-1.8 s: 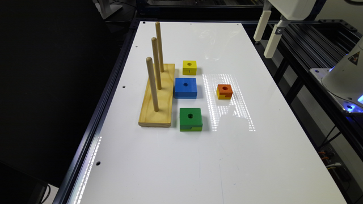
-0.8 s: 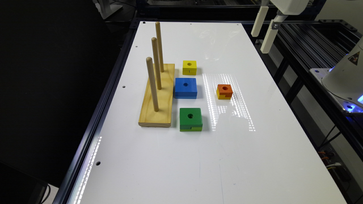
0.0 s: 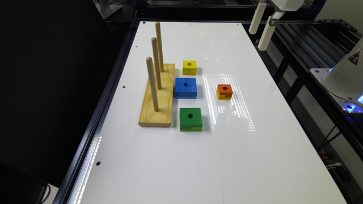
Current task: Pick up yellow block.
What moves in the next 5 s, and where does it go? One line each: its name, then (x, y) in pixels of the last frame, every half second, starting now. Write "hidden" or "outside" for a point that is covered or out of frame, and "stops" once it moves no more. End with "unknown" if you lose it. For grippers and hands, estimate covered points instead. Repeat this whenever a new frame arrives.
gripper: (257, 39) (255, 38) (238, 38) (232, 37) (230, 34) (226, 33) (217, 32) (216, 31) (211, 28) (208, 29) (207, 29)

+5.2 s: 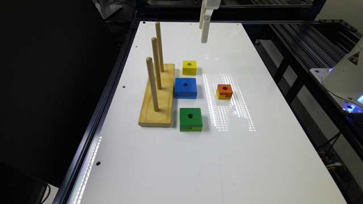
gripper: (206, 32) (201, 40) (200, 43) (199, 51) (197, 51) (195, 53) (192, 61) (192, 61) (193, 65) stops

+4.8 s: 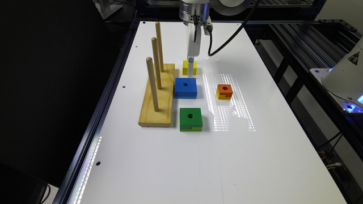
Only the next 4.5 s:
yellow block: (189, 67) (189, 67) (189, 67) (190, 67) (190, 66) (190, 58) (192, 46) (194, 35) (202, 26) (216, 19)
gripper: (193, 65) (193, 67) (193, 67) (193, 67) (193, 66) (193, 60) (194, 48) (196, 39) (203, 33) (219, 22)

